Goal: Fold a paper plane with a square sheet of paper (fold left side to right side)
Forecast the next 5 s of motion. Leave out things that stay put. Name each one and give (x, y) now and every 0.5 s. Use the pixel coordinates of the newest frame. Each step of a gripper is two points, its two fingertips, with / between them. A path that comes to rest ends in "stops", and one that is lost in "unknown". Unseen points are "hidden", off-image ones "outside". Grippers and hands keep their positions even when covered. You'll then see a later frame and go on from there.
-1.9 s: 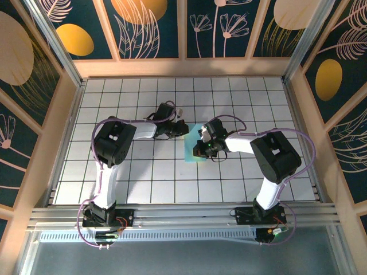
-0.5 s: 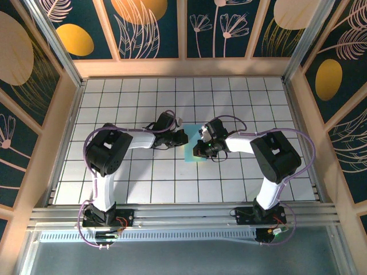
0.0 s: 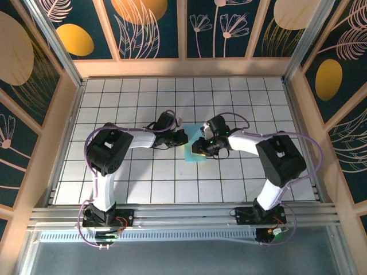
robot's left gripper: (187, 141)/(187, 141) (187, 141)/(187, 141) (187, 141)/(187, 141) (187, 141)/(187, 141) (187, 141)/(187, 141) (185, 140)/(187, 139) (191, 142)/(200, 145) (196, 153)/(208, 163) (199, 155)/(201, 157) (201, 155)/(201, 155) (197, 151)/(197, 151)
robot's right gripper: (192, 152)/(197, 153) (204, 155)/(209, 157) (201, 156)/(205, 158) (199, 150)/(203, 152) (197, 140)/(200, 142) (200, 140)/(200, 140) (200, 141)/(200, 141) (200, 141)/(200, 141) (201, 141)/(201, 141) (203, 131)/(206, 133) (215, 143)/(215, 143)

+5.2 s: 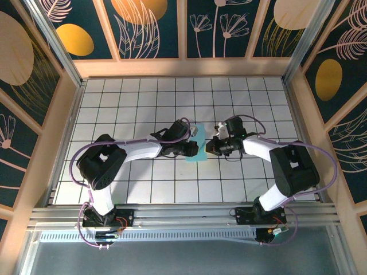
robot's left gripper: (197, 151)/(197, 151) (195, 152)/(195, 152) (189, 150)/(189, 150) (187, 148)/(187, 148) stops
robot's right gripper: (205, 151)/(205, 151) (201, 157)/(201, 157) stops

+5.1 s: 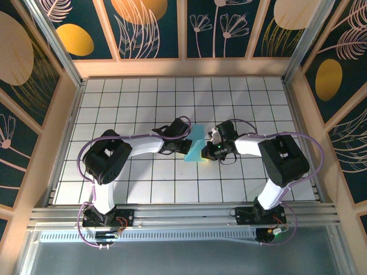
robot's left gripper: (187, 147)/(187, 147) (187, 147)/(187, 147) (186, 148)/(186, 148) (187, 147)/(187, 147) (187, 147)/(187, 147) (187, 147)/(187, 147) (187, 147)/(187, 147) (187, 147)/(187, 147) (183, 141)/(188, 143) (190, 149)/(191, 149) (192, 154)/(192, 154)
robot's right gripper: (201, 157)/(201, 157) (201, 157)/(201, 157) (201, 157)/(201, 157) (201, 157)/(201, 157) (196, 146)/(196, 146) (192, 144)/(192, 144) (194, 146)/(194, 146) stops

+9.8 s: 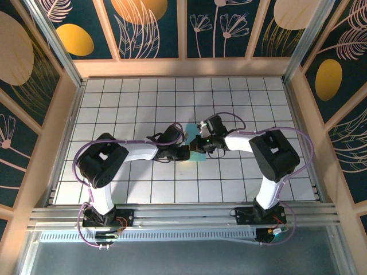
robot's left gripper: (188, 156)/(188, 156) (188, 156)/(188, 156) (188, 156)/(188, 156) (188, 155)/(188, 155) (188, 155)/(188, 155) (191, 152)/(191, 152) (194, 152)/(194, 152) (193, 152)/(193, 152) (191, 155)/(191, 155) (188, 157)/(188, 157) (186, 160)/(186, 160)
robot's right gripper: (190, 149)/(190, 149) (191, 150)/(191, 150) (198, 146)/(198, 146) (210, 138)/(210, 138) (198, 140)/(198, 140) (198, 144)/(198, 144) stops

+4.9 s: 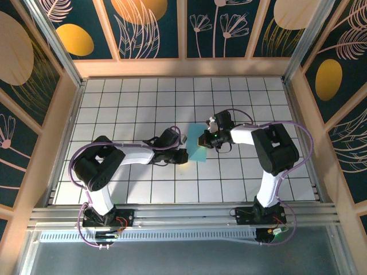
blue paper sheet: (197, 142) (199, 142) (199, 142) (198, 141) (197, 141) (196, 141) (195, 141) (195, 141) (194, 141) (196, 137) (196, 123)
robot's left gripper: (186, 159)/(186, 159) (175, 147)/(180, 146) (184, 143)/(189, 142) (190, 141)/(191, 141) (188, 141)/(188, 141) (187, 140)/(187, 140) (187, 140)/(187, 140) (187, 140)/(187, 140) (186, 140)/(186, 140) (182, 142)/(185, 140) (167, 124)/(178, 118)
robot's right gripper: (199, 144)/(199, 144) (199, 135)/(202, 136) (204, 123)/(213, 126) (204, 126)/(212, 129) (204, 133)/(210, 136) (195, 138)/(201, 142) (197, 139)/(204, 143) (194, 140)/(200, 144) (193, 137)/(197, 140) (196, 138)/(196, 138) (202, 112)/(202, 112)

